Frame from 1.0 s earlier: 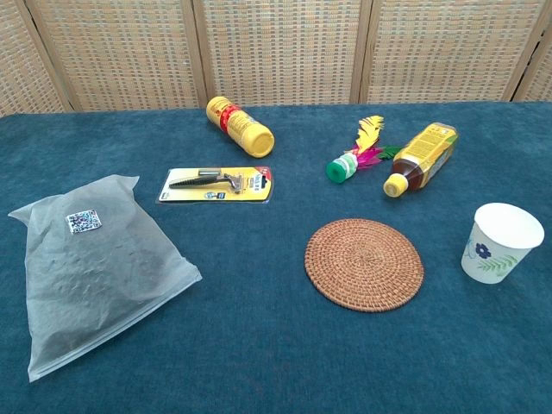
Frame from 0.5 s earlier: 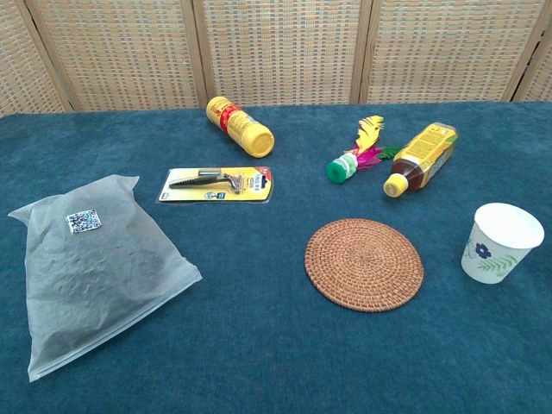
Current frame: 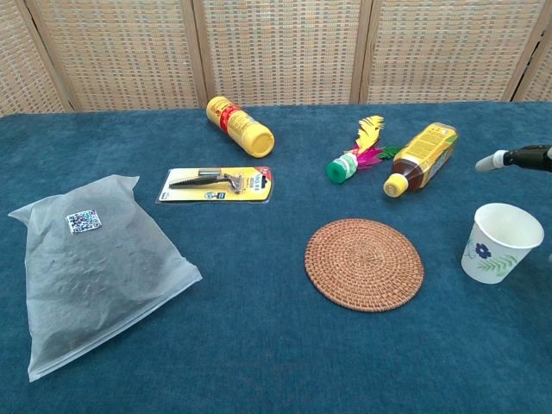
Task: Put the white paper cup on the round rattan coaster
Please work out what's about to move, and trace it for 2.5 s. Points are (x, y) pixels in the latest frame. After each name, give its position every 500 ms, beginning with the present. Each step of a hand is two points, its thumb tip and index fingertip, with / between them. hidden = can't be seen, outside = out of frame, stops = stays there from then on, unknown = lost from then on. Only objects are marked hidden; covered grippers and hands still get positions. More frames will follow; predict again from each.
white floral paper cup: (499, 242) (499, 244) (484, 239) (412, 214) (379, 234) (367, 233)
robot hand: (549, 258)/(478, 167) (520, 266)/(463, 201) (485, 260)/(452, 217) (415, 235)/(382, 194) (382, 255)/(348, 207) (375, 253)/(322, 179)

